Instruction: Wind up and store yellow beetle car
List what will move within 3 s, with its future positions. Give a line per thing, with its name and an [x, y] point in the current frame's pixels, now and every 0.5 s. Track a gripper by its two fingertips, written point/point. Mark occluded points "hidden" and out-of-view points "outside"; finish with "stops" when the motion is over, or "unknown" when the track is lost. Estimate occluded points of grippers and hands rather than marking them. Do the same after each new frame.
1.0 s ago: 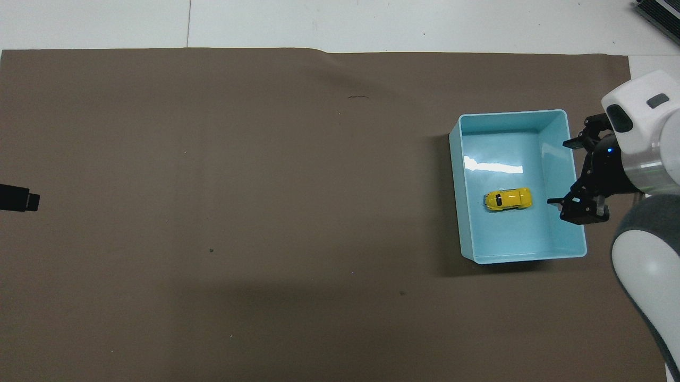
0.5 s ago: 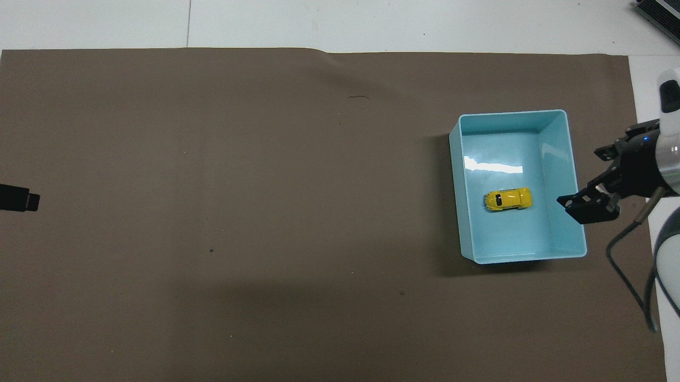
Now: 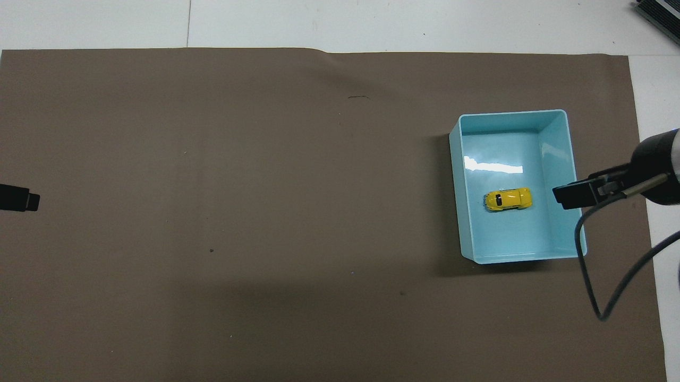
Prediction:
robot's right gripper: [617, 173]/[561, 194] [625, 186]/[564, 188] stops

